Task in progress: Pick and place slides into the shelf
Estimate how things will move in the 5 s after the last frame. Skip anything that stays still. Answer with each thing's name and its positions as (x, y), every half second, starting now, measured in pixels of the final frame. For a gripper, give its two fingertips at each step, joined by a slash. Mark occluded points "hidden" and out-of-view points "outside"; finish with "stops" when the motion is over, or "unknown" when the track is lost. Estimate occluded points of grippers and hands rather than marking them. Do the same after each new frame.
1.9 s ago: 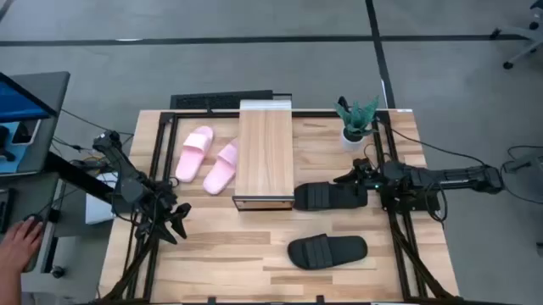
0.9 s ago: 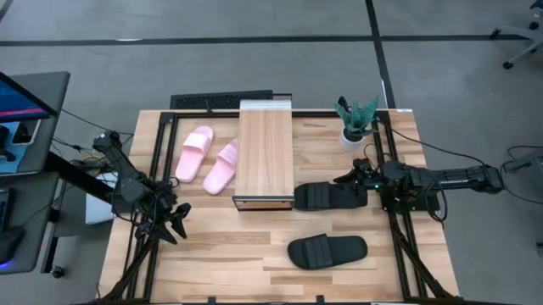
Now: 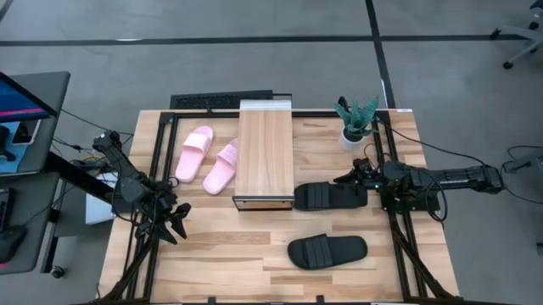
robot's right gripper: (333, 185)/(333, 181) (333, 185)/(333, 181) (333, 185)/(333, 181) (333, 185)/(333, 181) (333, 185)/(333, 181) (333, 185)/(333, 181) (333, 181)/(333, 179) (333, 176)/(333, 178) (346, 164)/(344, 162) (378, 146)/(377, 139) (392, 137)/(393, 129)

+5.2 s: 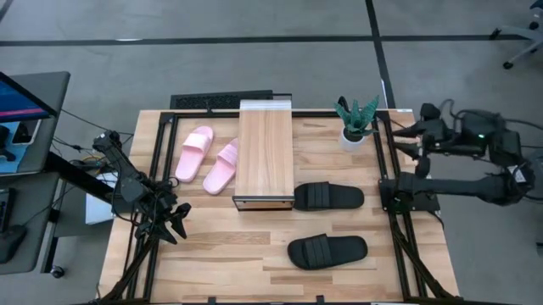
robot's right gripper: (386, 144)/(387, 136) (383, 162)/(383, 156) (383, 178)/(382, 171) (380, 177)/(380, 170) (405, 167)/(403, 160) (387, 173)/(386, 167) (369, 178)/(368, 173) (361, 174)/(362, 172) (351, 165)/(353, 164) (354, 162)/(356, 163) (350, 170)/(352, 171)

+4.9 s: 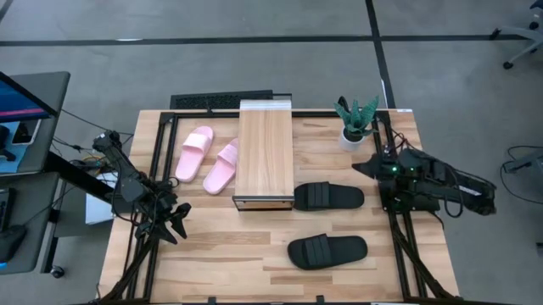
robot's right gripper: (351, 167)/(353, 168) (345, 181)/(346, 183) (341, 186)/(343, 188) (334, 188)/(337, 190) (329, 189)/(331, 191) (327, 194)/(330, 196) (323, 195)/(326, 197) (322, 196)/(324, 197) (322, 195)/(322, 195) (322, 193)/(322, 193) (324, 187)/(324, 187)

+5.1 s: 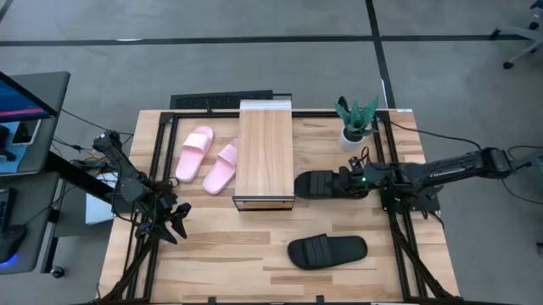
black slide sandal: (332, 185) (337, 166) (340, 152) (333, 135) (323, 119) (307, 107) (289, 100) (277, 99) (273, 102) (271, 104) (268, 105)
robot's right gripper: (326, 184)/(326, 184) (334, 165)/(334, 165) (340, 152)/(340, 152) (332, 144)/(332, 144) (326, 121)/(326, 121) (306, 107)/(306, 107) (292, 98)/(292, 98) (271, 95)/(271, 95) (267, 100)/(267, 100) (268, 98)/(268, 98) (260, 101)/(260, 101)

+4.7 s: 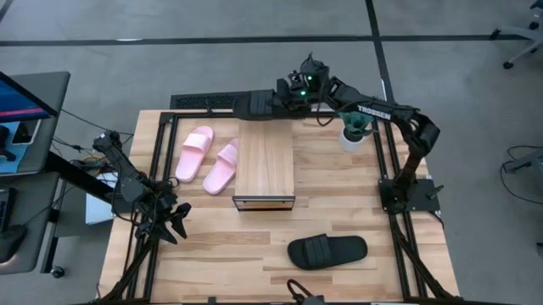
black slide sandal: (271, 105) (266, 104) (270, 103) (270, 104) (269, 106) (268, 107) (268, 107) (267, 109) (266, 112) stops
robot's right gripper: (266, 103)/(266, 103) (261, 103)/(261, 103) (263, 100)/(263, 100) (264, 100)/(264, 100) (262, 105)/(262, 105) (262, 104)/(262, 104) (262, 104)/(262, 105) (261, 104)/(263, 105) (257, 112)/(259, 113) (256, 111)/(258, 112) (262, 109)/(263, 110)

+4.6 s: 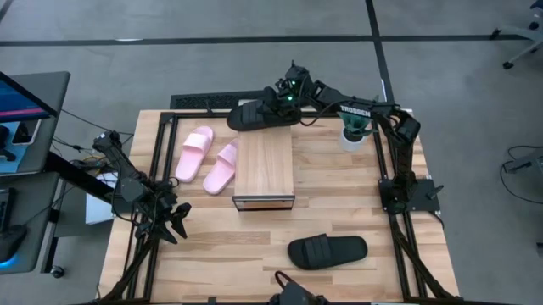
robot's right gripper: (257, 111)/(258, 112) (262, 109)/(263, 110) (261, 110)/(264, 112) (262, 107)/(267, 110) (268, 103)/(272, 105) (287, 100)/(291, 101) (302, 77)/(305, 76) (337, 61)/(339, 56) (362, 73)/(362, 66) (363, 105)/(362, 98) (337, 134)/(335, 128)

